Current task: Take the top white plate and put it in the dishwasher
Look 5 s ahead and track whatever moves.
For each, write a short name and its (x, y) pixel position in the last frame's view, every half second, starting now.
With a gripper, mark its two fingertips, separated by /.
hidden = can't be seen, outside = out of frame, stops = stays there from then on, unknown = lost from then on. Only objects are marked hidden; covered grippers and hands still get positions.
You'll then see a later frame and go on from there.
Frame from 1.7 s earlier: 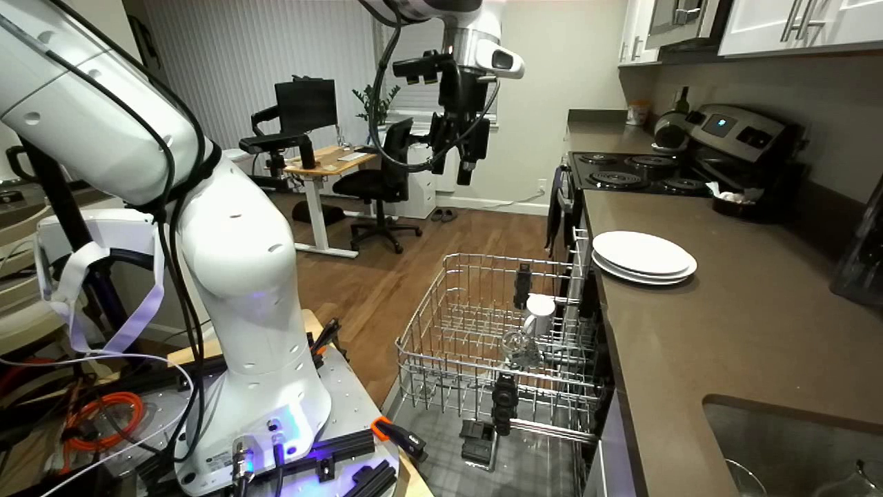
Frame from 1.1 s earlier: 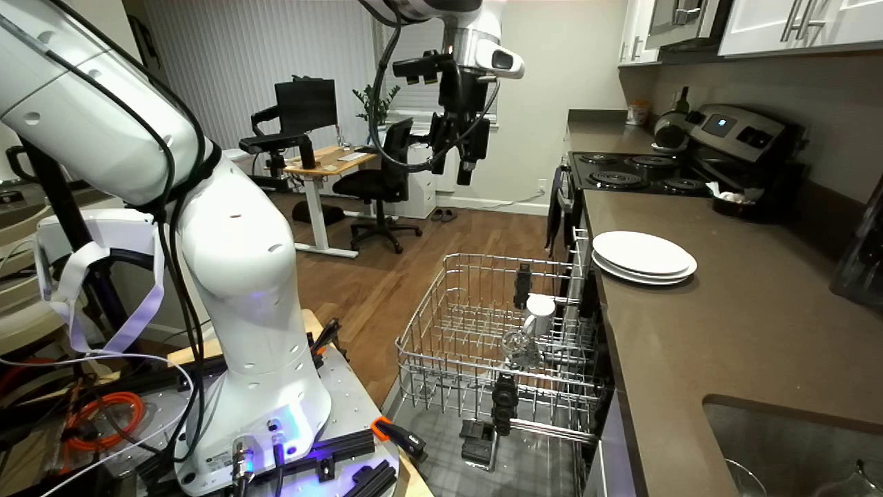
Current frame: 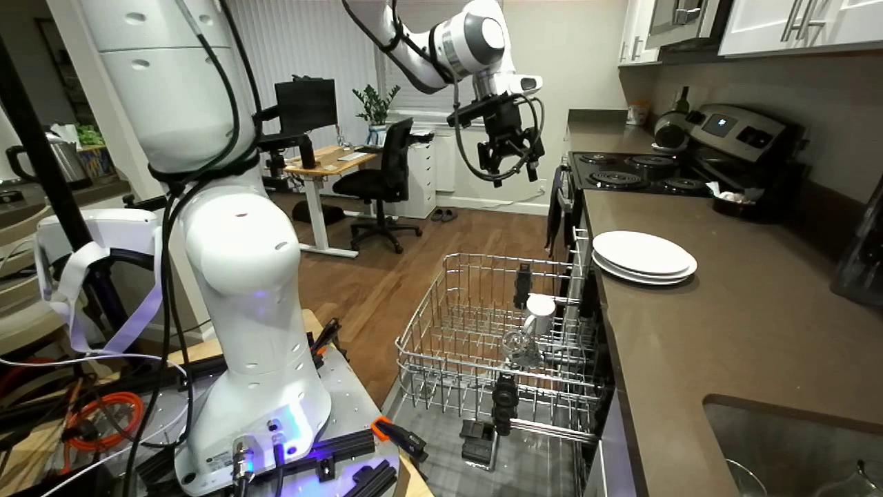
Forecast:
gripper: (533, 181)/(501, 187) (578, 191)/(548, 205) (605, 212)/(575, 227) (613, 224)/(587, 238) (609, 235)/(588, 245) (607, 238)/(591, 245) (612, 225)/(584, 237) (625, 225)/(599, 239) (624, 232)/(605, 244) (614, 236)/(607, 241) (614, 239)/(607, 243)

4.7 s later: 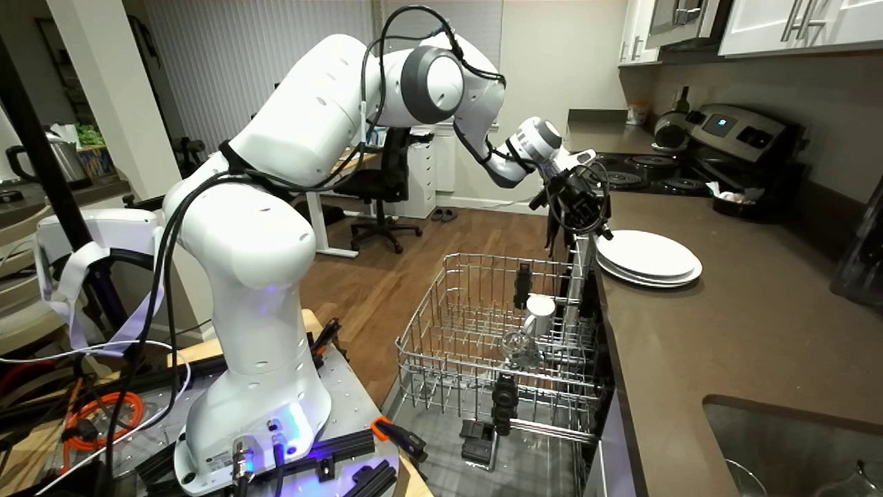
white plate: (646, 253) (646, 255) (645, 252) (639, 249) (637, 247) (634, 246) (628, 243) (626, 242) stops
gripper: (612, 239)/(608, 241) (614, 239)/(607, 243) (610, 237)/(608, 238) (604, 233)/(602, 235) (604, 229)/(602, 230) (600, 228)/(599, 229) (597, 225)/(596, 226) (598, 223)/(596, 224) (594, 223)/(593, 224) stops

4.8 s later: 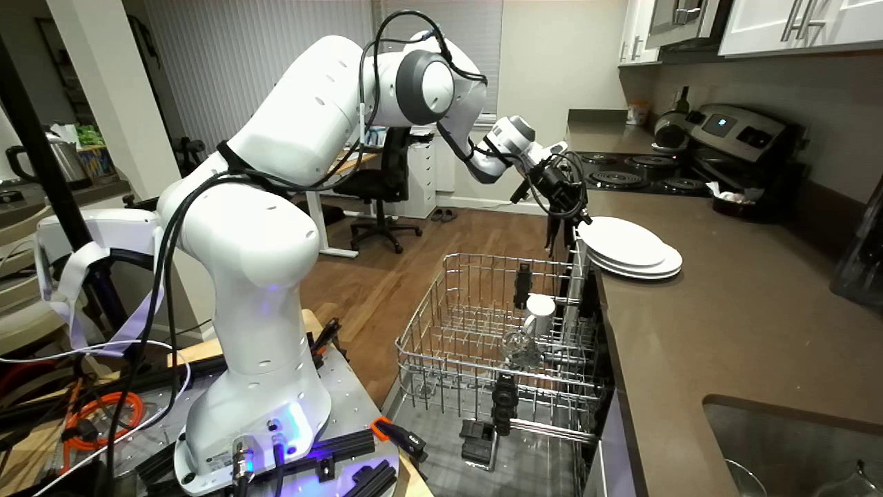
white plate: (621, 242) (619, 243) (621, 243) (625, 243) (629, 243) (629, 236) (625, 227) (605, 219) (559, 220) (502, 234) (464, 250)
gripper: (591, 223)/(589, 225) (588, 225)/(581, 231) (597, 223)/(583, 235) (597, 229)/(594, 233) (601, 228)/(599, 229) (599, 225)/(598, 227) (600, 214)/(599, 216) (579, 207)/(578, 209) (537, 207)/(536, 209) (480, 217)/(479, 218) (443, 225)/(442, 225)

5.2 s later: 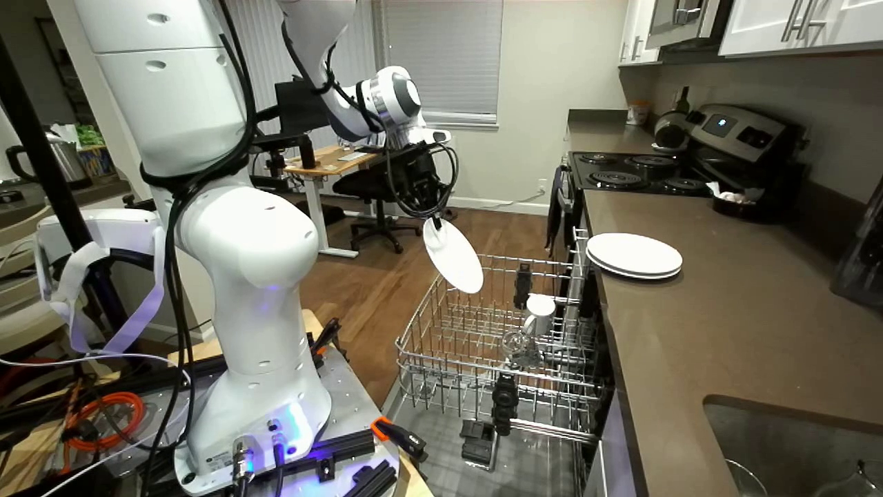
white plate: (453, 255) (447, 270) (441, 284) (440, 296) (440, 304) (440, 311) (436, 312) (430, 312) (427, 315) (426, 320) (427, 328)
gripper: (438, 229)/(436, 229) (439, 243)/(437, 242) (437, 255)/(435, 254) (437, 266)/(435, 266) (439, 275)/(437, 275) (441, 282)/(439, 281) (436, 283)/(434, 282) (431, 282)/(429, 281) (429, 286)/(427, 285) (428, 291)/(426, 290) (431, 296)/(429, 295)

